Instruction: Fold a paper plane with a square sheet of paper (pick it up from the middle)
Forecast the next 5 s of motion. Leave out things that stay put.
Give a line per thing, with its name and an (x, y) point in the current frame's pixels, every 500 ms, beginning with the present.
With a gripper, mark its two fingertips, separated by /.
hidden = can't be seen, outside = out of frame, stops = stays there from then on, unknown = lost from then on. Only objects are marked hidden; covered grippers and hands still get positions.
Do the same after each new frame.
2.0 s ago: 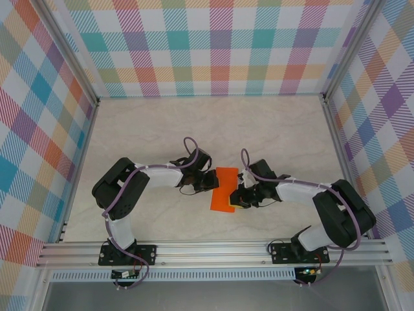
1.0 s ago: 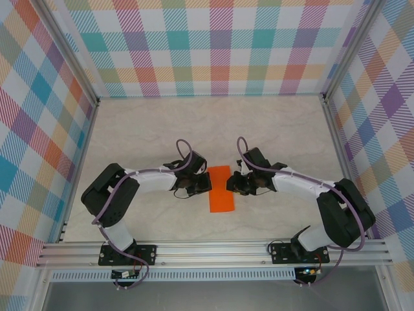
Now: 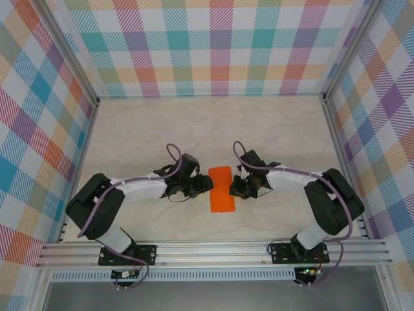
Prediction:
orange folded paper: (221, 189) (221, 189) (221, 189) (221, 189) (221, 189) (222, 188) (222, 186) (220, 177) (215, 172) (211, 183) (211, 183)
robot's left gripper: (205, 191)/(212, 187) (205, 193)/(212, 190) (209, 193)/(215, 190) (212, 191)/(218, 188) (215, 187)/(219, 185) (216, 186)/(220, 184) (220, 180)/(220, 180) (219, 173)/(219, 173) (215, 163)/(215, 163) (210, 179)/(211, 179) (209, 177)/(209, 177)
robot's right gripper: (231, 194)/(233, 195) (233, 196)/(235, 197) (233, 196)/(235, 197) (233, 196)/(235, 197) (232, 195)/(235, 197) (234, 190)/(240, 192) (235, 193)/(243, 195) (238, 192)/(245, 194) (242, 190)/(250, 192) (236, 190)/(247, 193) (230, 194)/(240, 196)

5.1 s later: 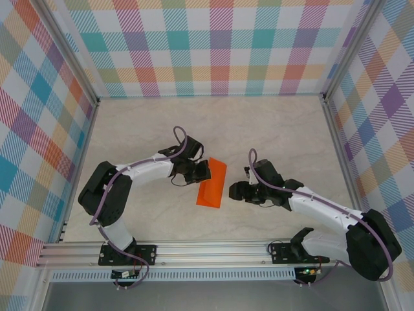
robot's left gripper: (209, 178)/(209, 178) (209, 178)/(209, 178) (209, 178)/(209, 178) (209, 178)/(209, 178) (208, 178)/(209, 178) (188, 174)/(200, 170) (190, 184)/(194, 182) (197, 187)/(200, 186) (199, 191)/(201, 190) stops
robot's right gripper: (229, 194)/(239, 196) (208, 200)/(220, 198) (198, 202)/(210, 197) (203, 198)/(210, 196) (209, 198)/(210, 197) (209, 195)/(209, 195) (210, 194)/(211, 194) (214, 191)/(215, 191) (218, 194)/(219, 194) (219, 193)/(220, 193) (219, 191)/(220, 191)

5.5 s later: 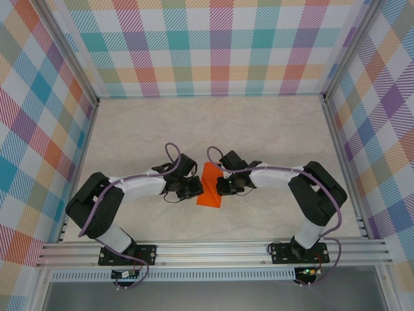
robot's left gripper: (200, 193)/(202, 193) (200, 193)/(202, 193) (200, 195)/(201, 194) (200, 195)/(201, 195) (200, 194)/(201, 194) (203, 186)/(204, 186) (210, 180)/(210, 179) (209, 182)/(210, 182) stops
robot's right gripper: (219, 191)/(220, 191) (219, 191)/(221, 191) (219, 190)/(220, 190) (219, 190)/(221, 190) (219, 191)/(220, 191) (218, 190)/(220, 190) (218, 190)/(220, 190) (218, 190)/(220, 190) (218, 190)/(220, 190) (219, 190)/(220, 190) (218, 184)/(226, 183)

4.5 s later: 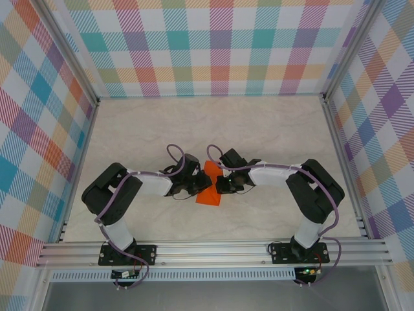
robot's right gripper: (219, 190)/(220, 190) (219, 184)/(226, 183) (213, 190)/(215, 191) (212, 195)/(215, 195) (216, 198)/(218, 199) (210, 194)/(211, 194) (213, 200)/(214, 200) (214, 199)/(216, 200) (215, 202)/(217, 202) (216, 204)/(218, 204) (221, 208)/(222, 208)

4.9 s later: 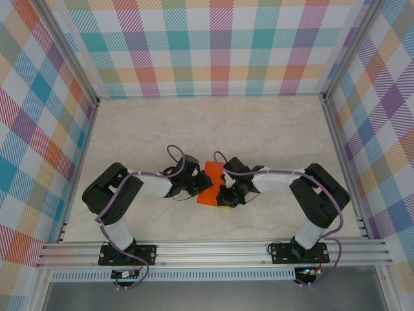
robot's left gripper: (211, 185)/(211, 184) (211, 185)/(211, 184) (210, 185)/(211, 184) (210, 181)/(212, 180) (208, 183)/(209, 182) (203, 178)/(204, 176) (201, 168)/(203, 167) (209, 183)/(210, 182) stops
robot's right gripper: (218, 206)/(220, 207) (213, 196)/(215, 197) (213, 201)/(214, 202) (213, 201)/(214, 201) (214, 201)/(214, 201) (214, 202)/(214, 202) (214, 202)/(214, 202) (215, 202)/(215, 202) (208, 193)/(208, 193) (213, 200)/(214, 201) (218, 206)/(220, 207)

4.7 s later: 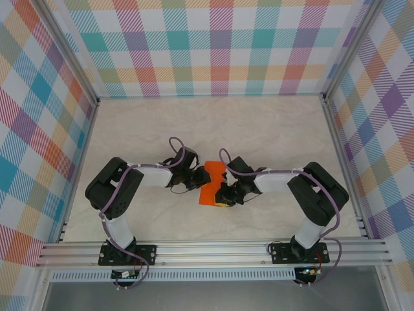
orange folded paper: (213, 184) (213, 184) (213, 184) (213, 184) (213, 184) (212, 183) (225, 174) (243, 172) (238, 184) (224, 183) (221, 180)
robot's left gripper: (209, 182)/(211, 182) (209, 182)/(211, 182) (209, 182)/(211, 182) (209, 182)/(211, 182) (209, 182)/(211, 181) (207, 177)/(210, 176) (191, 170)/(195, 168) (166, 189)/(176, 184) (160, 194)/(172, 189) (172, 192)/(183, 187) (209, 177)/(214, 175)
robot's right gripper: (216, 204)/(217, 204) (220, 206)/(221, 207) (222, 191)/(228, 194) (220, 190)/(225, 193) (218, 189)/(223, 192) (218, 188)/(220, 189) (222, 186)/(223, 186) (257, 175)/(257, 175) (232, 188)/(234, 188) (218, 179)/(233, 181) (231, 180)/(240, 185)

